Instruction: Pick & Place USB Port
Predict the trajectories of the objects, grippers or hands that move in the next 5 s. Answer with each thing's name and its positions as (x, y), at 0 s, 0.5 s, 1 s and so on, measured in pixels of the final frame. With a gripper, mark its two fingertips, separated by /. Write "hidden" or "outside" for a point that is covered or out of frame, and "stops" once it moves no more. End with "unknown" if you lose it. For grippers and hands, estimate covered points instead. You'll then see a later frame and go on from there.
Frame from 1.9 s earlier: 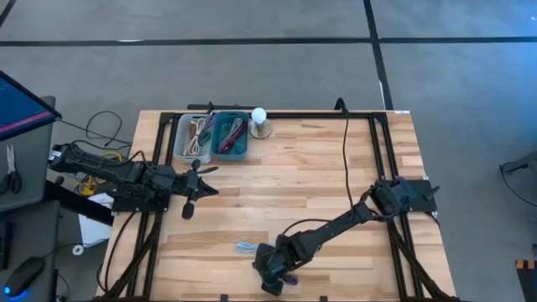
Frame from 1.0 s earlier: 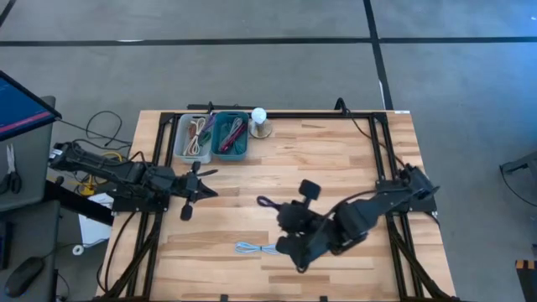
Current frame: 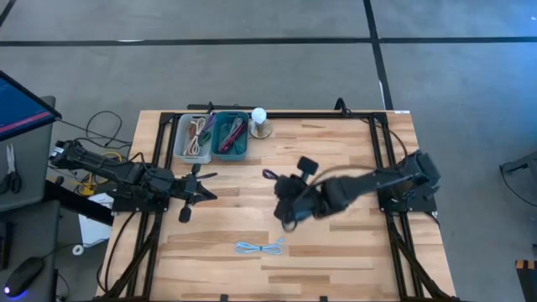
dark purple coiled cable: (284, 181) (259, 144) (241, 128) (228, 120) (225, 121) (224, 124) (221, 140) stops
robot's right gripper: (282, 180)/(282, 180) (263, 144)/(263, 144) (243, 127)/(243, 127) (225, 118)/(225, 118) (226, 120)/(226, 120) (223, 124)/(223, 123) (220, 126)/(222, 122) (228, 129)/(230, 123) (265, 170)/(266, 164) (273, 178)/(273, 173) (287, 168)/(287, 166)

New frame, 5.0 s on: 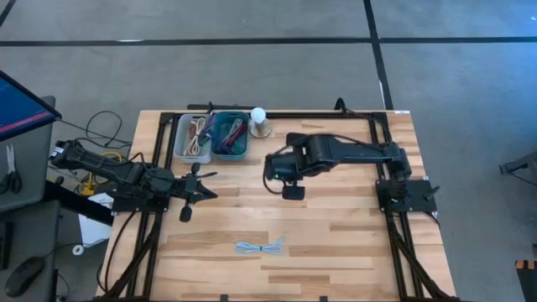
robot's left gripper: (217, 197)/(217, 197) (217, 197)/(217, 197) (220, 196)/(220, 196) (232, 195)/(232, 196) (245, 196)/(245, 199) (246, 190)/(246, 198) (249, 202)/(249, 209) (253, 206)/(253, 213) (259, 201)/(259, 210) (264, 200)/(264, 210) (263, 219)/(261, 228)
robot's right gripper: (286, 169)/(286, 166) (303, 166)/(303, 166) (316, 171)/(316, 171) stops

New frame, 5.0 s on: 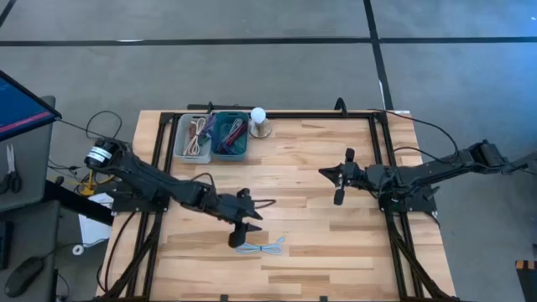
light blue coiled cable: (259, 247) (259, 247) (259, 247) (259, 247) (259, 247) (255, 233) (242, 192) (219, 149) (200, 130) (193, 131) (194, 134)
robot's left gripper: (263, 220)/(261, 229) (266, 234)/(265, 244) (262, 243)/(261, 252) (259, 245)/(260, 254) (259, 248)/(259, 249) (260, 240)/(260, 240) (251, 194)/(251, 195) (224, 145)/(224, 145) (195, 125)/(195, 125) (192, 130)/(192, 130) (193, 135)/(193, 135)

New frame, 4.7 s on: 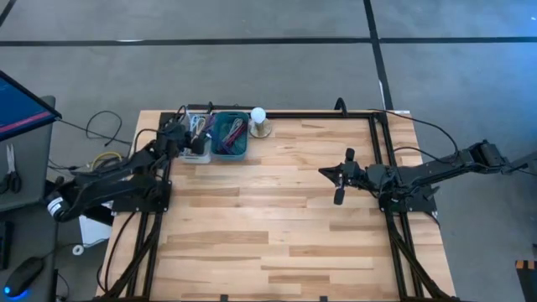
robot's left gripper: (191, 132)/(191, 132) (192, 135)/(193, 135) (191, 132)/(195, 133) (195, 131)/(199, 132) (214, 134)/(217, 138) (216, 139)/(218, 144) (219, 149)/(219, 155) (204, 167)/(203, 174) (180, 181)/(176, 188) (161, 186)/(156, 193) (148, 181)/(143, 189)
robot's right gripper: (318, 170)/(318, 170) (318, 170)/(318, 170) (318, 170)/(318, 170) (318, 170)/(318, 170) (320, 168)/(320, 168) (331, 161)/(331, 161) (344, 159)/(344, 159) (367, 161)/(367, 160) (373, 159)/(373, 159) stops

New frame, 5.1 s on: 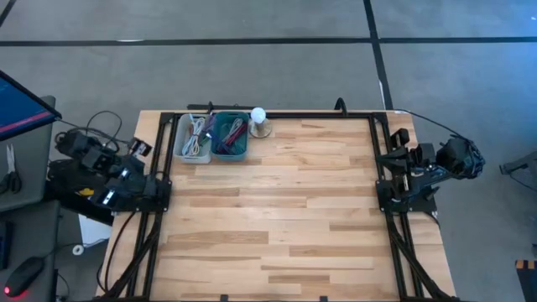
robot's left gripper: (145, 180)/(140, 188) (184, 186)/(181, 193) (203, 197)/(200, 204) (211, 189)/(209, 196) (212, 188)/(211, 194) (212, 188)/(211, 194) (212, 188)/(211, 194) (212, 189)/(211, 195) (214, 184)/(213, 190) stops
robot's right gripper: (374, 161)/(374, 160) (374, 161)/(374, 161) (371, 163)/(371, 163) (371, 163)/(371, 163) (358, 171)/(358, 171) (347, 178)/(347, 177) (344, 178)/(344, 178) (341, 167)/(341, 167) (338, 170)/(338, 170) stops

